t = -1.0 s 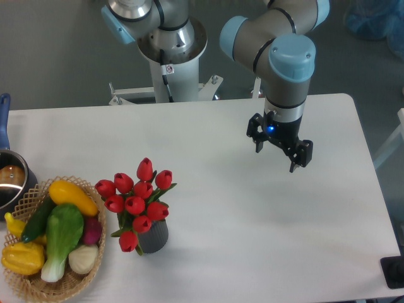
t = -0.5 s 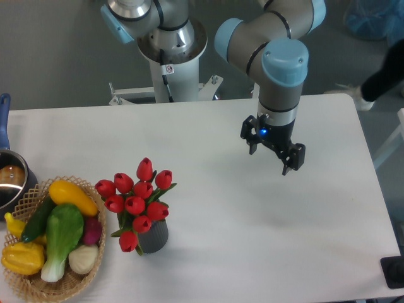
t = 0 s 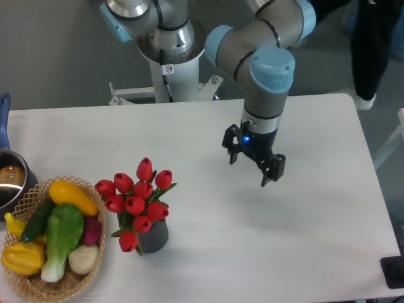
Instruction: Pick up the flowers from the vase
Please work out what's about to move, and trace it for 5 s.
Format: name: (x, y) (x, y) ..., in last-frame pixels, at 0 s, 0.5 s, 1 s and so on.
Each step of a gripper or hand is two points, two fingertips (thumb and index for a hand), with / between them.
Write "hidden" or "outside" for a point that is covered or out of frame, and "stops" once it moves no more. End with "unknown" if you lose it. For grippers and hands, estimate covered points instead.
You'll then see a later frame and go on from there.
red tulip bouquet: (136, 205) (136, 205) (136, 205) (136, 205) (136, 205) (136, 205) (132, 209) (126, 214) (125, 208) (131, 187) (139, 169)
gripper: (266, 181)/(237, 161) (237, 193)/(208, 172) (217, 197)/(188, 174) (195, 199)/(165, 171) (179, 202)/(150, 171) (157, 209)/(132, 176) (137, 197)/(135, 194) (141, 198)/(141, 198) (137, 194)/(137, 194) (142, 175)/(142, 175) (154, 160)/(154, 160)

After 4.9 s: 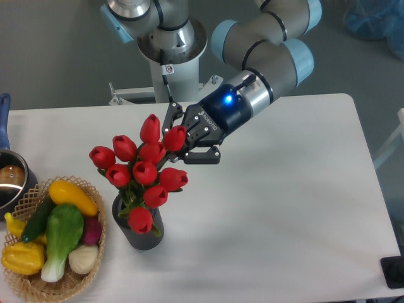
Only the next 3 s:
red tulip bouquet: (140, 172) (139, 159) (153, 151) (194, 149) (243, 173) (247, 184) (241, 180)
dark grey ribbed vase: (138, 218) (138, 218) (138, 218) (138, 218) (133, 196) (134, 185) (134, 185)
human hand: outside outside outside (156, 264)/(116, 242) (152, 217)/(116, 205) (138, 288)/(126, 258) outside
gripper: (152, 163)/(152, 163) (150, 149)/(150, 149) (151, 145)/(151, 145) (199, 141)/(199, 141) (252, 159)/(250, 158) (264, 164)/(261, 163) (251, 161)/(248, 159)

